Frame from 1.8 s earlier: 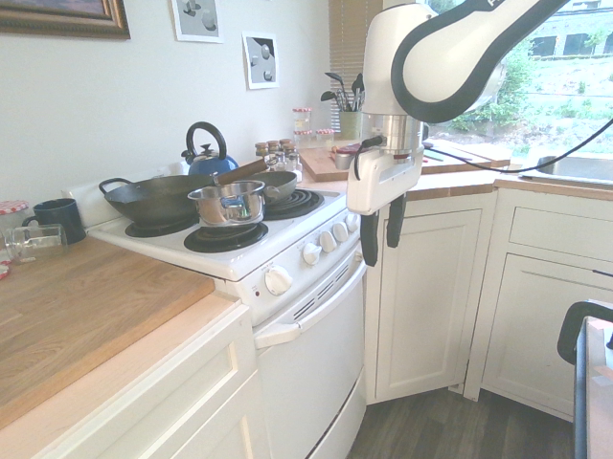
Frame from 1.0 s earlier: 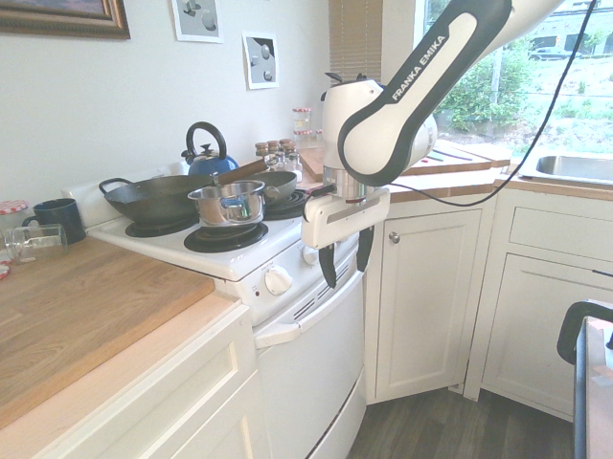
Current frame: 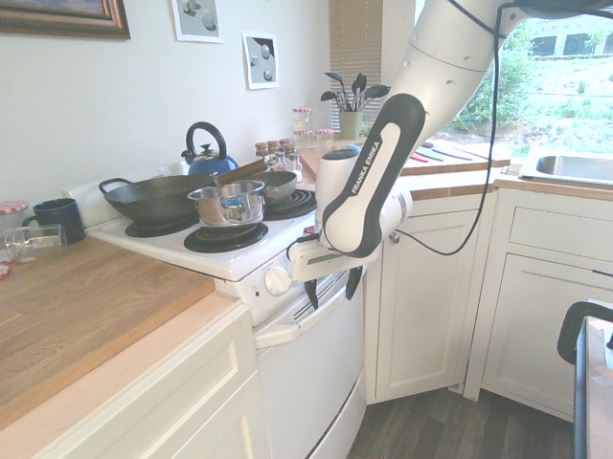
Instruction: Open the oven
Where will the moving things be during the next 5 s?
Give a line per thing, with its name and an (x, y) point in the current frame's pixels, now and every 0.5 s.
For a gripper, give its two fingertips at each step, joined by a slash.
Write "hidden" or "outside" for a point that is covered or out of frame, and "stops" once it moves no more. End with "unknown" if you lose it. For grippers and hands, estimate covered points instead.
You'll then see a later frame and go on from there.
white oven door: (313, 361) (313, 361) (313, 361) (313, 361) (313, 361) (313, 361) (315, 362) (320, 363) (333, 367) (347, 371) (355, 374)
robot gripper: (316, 309)/(348, 299) (317, 304)/(349, 295) (317, 300)/(351, 291) (319, 304)/(351, 295) (319, 310)/(350, 302) (319, 313)/(351, 306) (333, 308)/(365, 302) (356, 302)/(387, 297) (381, 310)/(412, 305) (406, 318)/(436, 313) (421, 322)/(451, 317)

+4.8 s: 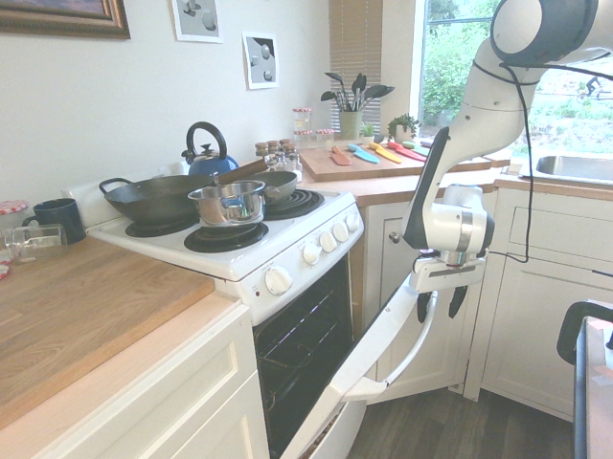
white oven door: (355, 374) (355, 374) (352, 373) (335, 368) (320, 363) (313, 361) (313, 361) (320, 364) (328, 366) (336, 369) (344, 371)
robot gripper: (421, 322)/(451, 317) (421, 322)/(451, 317) (414, 321)/(443, 314) (375, 314)/(402, 299) (343, 308)/(368, 287) (336, 303)/(362, 286) (319, 307)/(349, 295) (335, 311)/(364, 299) (359, 316)/(386, 302) (383, 320)/(408, 304) (401, 326)/(424, 308)

